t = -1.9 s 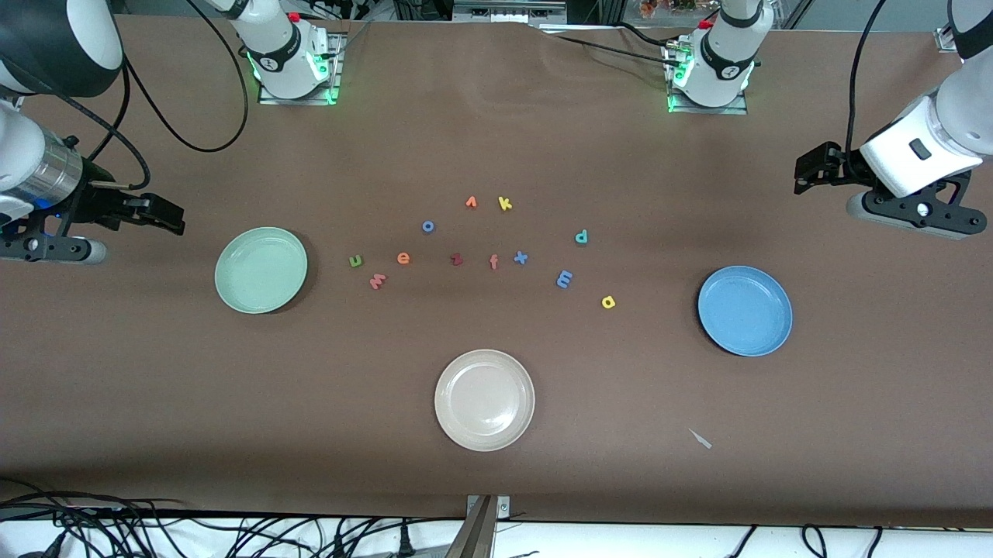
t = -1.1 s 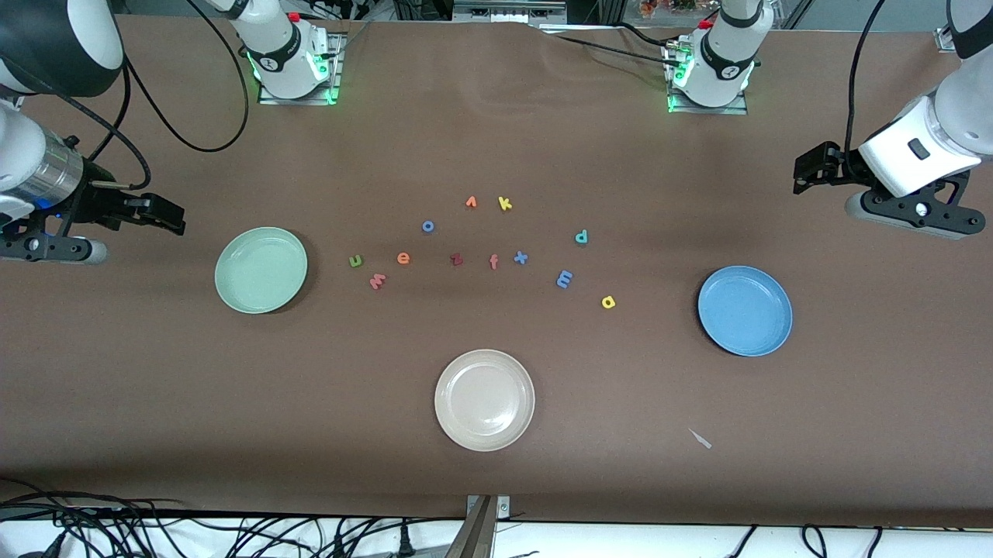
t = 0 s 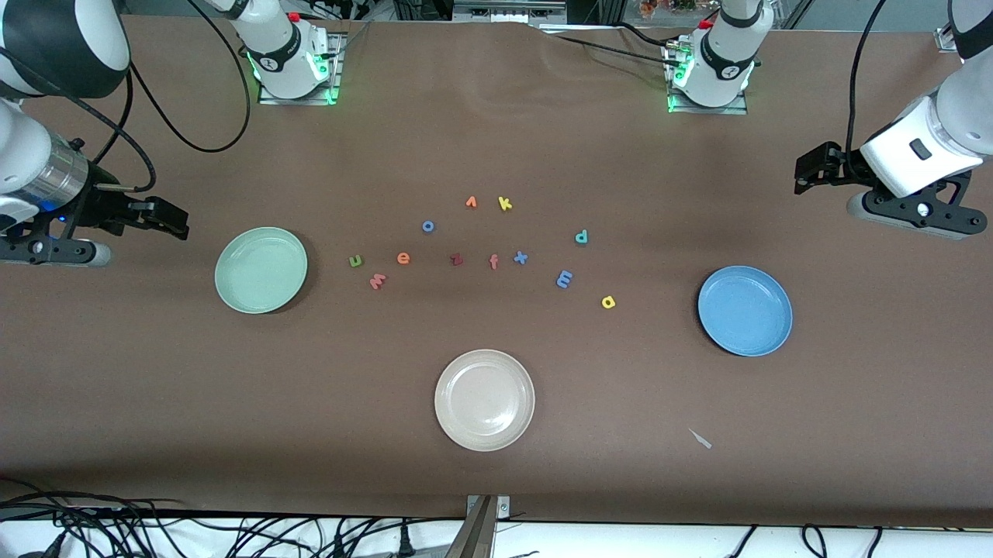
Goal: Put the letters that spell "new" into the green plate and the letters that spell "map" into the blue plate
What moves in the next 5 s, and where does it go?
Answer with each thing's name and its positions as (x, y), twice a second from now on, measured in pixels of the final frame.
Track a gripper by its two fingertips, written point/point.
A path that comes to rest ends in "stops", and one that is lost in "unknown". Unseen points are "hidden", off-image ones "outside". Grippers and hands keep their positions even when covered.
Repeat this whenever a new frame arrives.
robot's left gripper: (799, 188)/(861, 201) (799, 188)/(861, 201) (799, 188)/(861, 201) (799, 188)/(861, 201) (800, 188)/(862, 201) (800, 188)/(862, 201) (800, 187)/(861, 201) (800, 187)/(862, 201) (782, 199)/(840, 213) (687, 249)/(736, 264) (600, 290)/(644, 291)
robot's right gripper: (126, 231)/(185, 235) (142, 238)/(199, 240) (140, 238)/(198, 241) (136, 242)/(195, 246) (137, 251)/(196, 254) (138, 251)/(196, 255) (137, 253)/(196, 257) (135, 250)/(193, 254) (138, 250)/(195, 254) (192, 259)/(241, 264) (275, 266)/(318, 278)

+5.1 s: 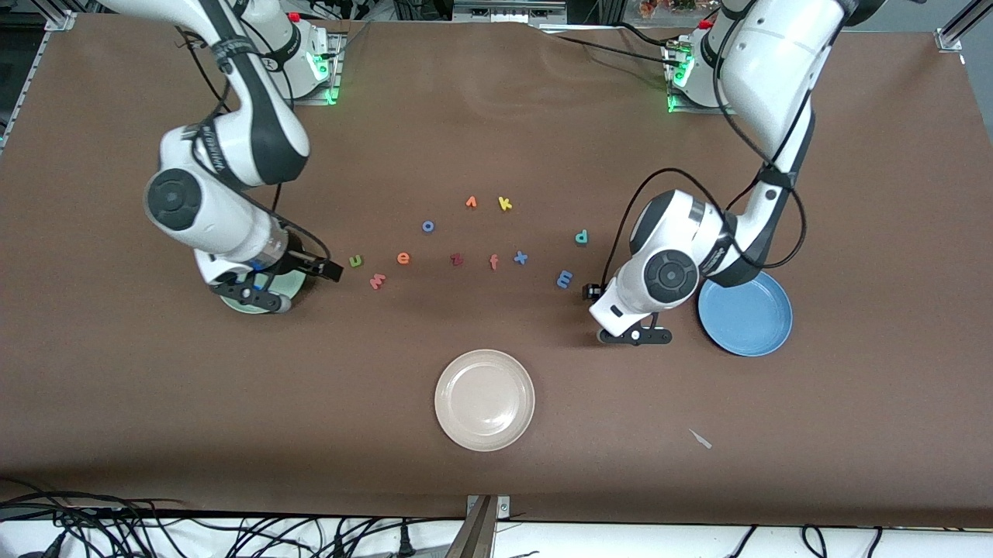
robot's left gripper: (594, 294)/(634, 295) (596, 300)/(620, 298) (601, 302)/(613, 301) (640, 296)/(654, 295) (739, 311)/(753, 313) (721, 313)/(745, 316) (657, 287)/(699, 304) (564, 263)/(598, 288) (560, 273)/(587, 298) (550, 270)/(581, 292) (551, 275)/(565, 284)
robot's right gripper: (293, 265)/(334, 277) (330, 254)/(367, 263) (332, 258)/(371, 254) (328, 267)/(365, 256) (337, 267)/(364, 258) (341, 268)/(362, 261) (349, 268)/(366, 261) stops

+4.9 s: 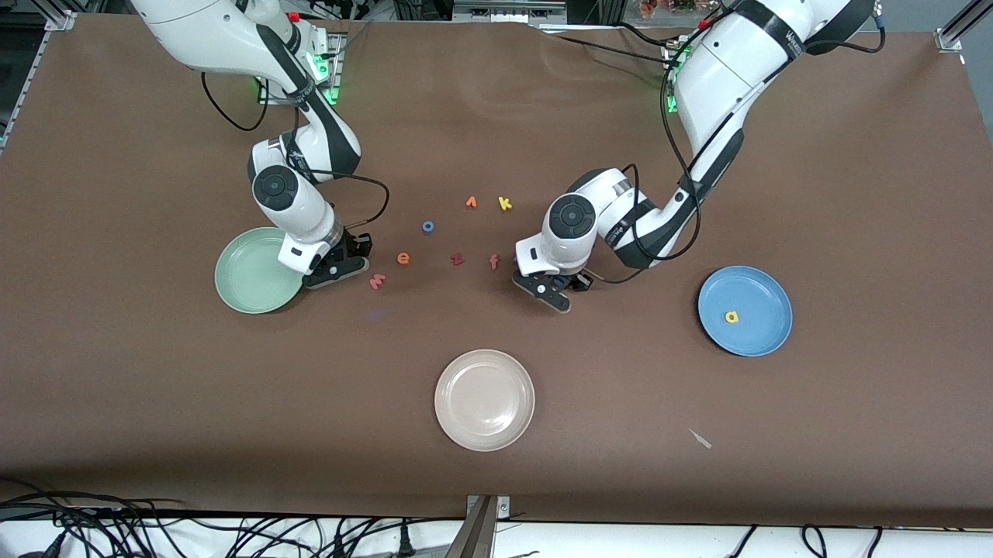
robot's left gripper: (550, 274)/(566, 284) (553, 278)/(563, 283) (584, 283)/(595, 289) (678, 311)/(689, 319) (713, 303)/(727, 315) (668, 274)/(701, 300) (577, 238)/(618, 248) (559, 229)/(590, 235) (564, 237)/(591, 240) (571, 239)/(582, 240) (583, 246)/(595, 247)
robot's right gripper: (349, 267)/(360, 263) (347, 266)/(358, 262) (293, 270)/(305, 266) (247, 272)/(263, 269) (238, 272)/(280, 271) (287, 263)/(325, 278) (330, 271)/(360, 297) (360, 283)/(384, 312) (366, 281)/(390, 307) (364, 274)/(387, 300) (365, 270)/(385, 294)

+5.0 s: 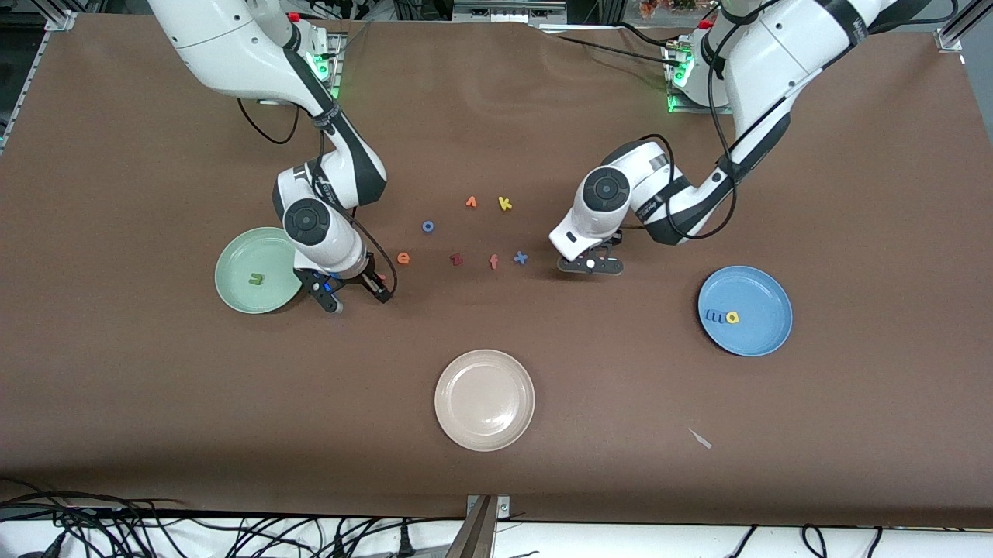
red letter w: (377, 281) hidden hidden hidden hidden hidden (290, 273) hidden (290, 273) stops
robot's left gripper: (579, 244)/(591, 245) (641, 270)/(654, 273) (724, 302)/(737, 308) (727, 311)/(753, 325) (703, 299)/(745, 322) (732, 262)/(784, 283) (776, 249)/(839, 265) (830, 245)/(893, 248) (842, 202)/(907, 205) (843, 199)/(906, 201) (842, 195)/(906, 197)
robot's right gripper: (364, 270)/(385, 294) (369, 271)/(386, 290) (376, 277)/(383, 285) (370, 273)/(378, 281) (303, 272)/(313, 278) (264, 261)/(275, 266) (255, 256)/(285, 269) (300, 254)/(336, 268) (351, 256)/(389, 264) (378, 259)/(415, 264) (388, 262)/(415, 266)

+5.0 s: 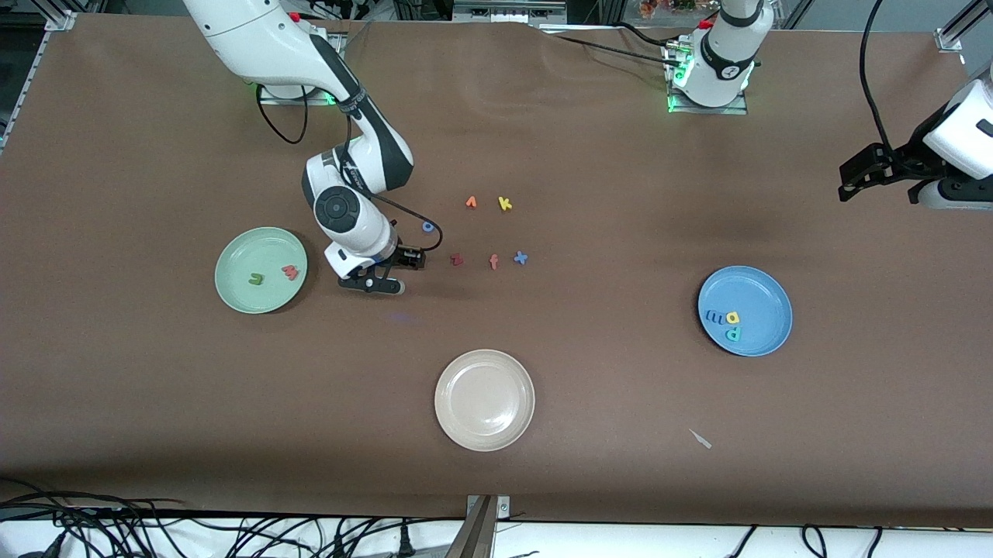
robot's right gripper: (388, 262)/(416, 265) (392, 262)/(415, 265) (398, 262)/(412, 264) (402, 262)/(413, 263) (363, 263)/(375, 263) (281, 265)/(294, 264) (246, 259)/(273, 259) (255, 263)/(297, 264) (265, 274)/(307, 276) (234, 281)/(281, 284) (211, 269)/(260, 271)

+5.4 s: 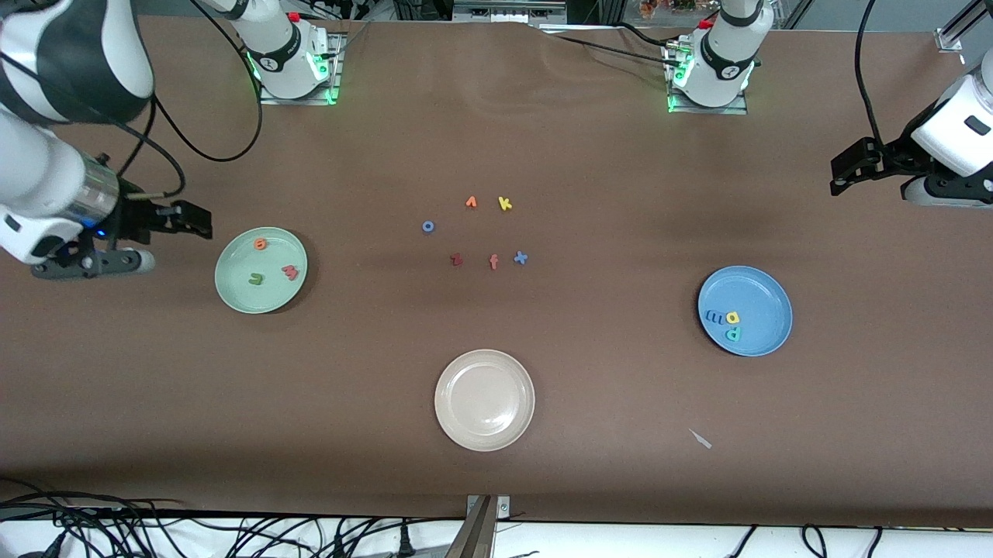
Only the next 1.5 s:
robot's right gripper: (154, 240)/(210, 235) (100, 195)/(158, 191) (97, 185)/(155, 181) (100, 185)/(160, 184)

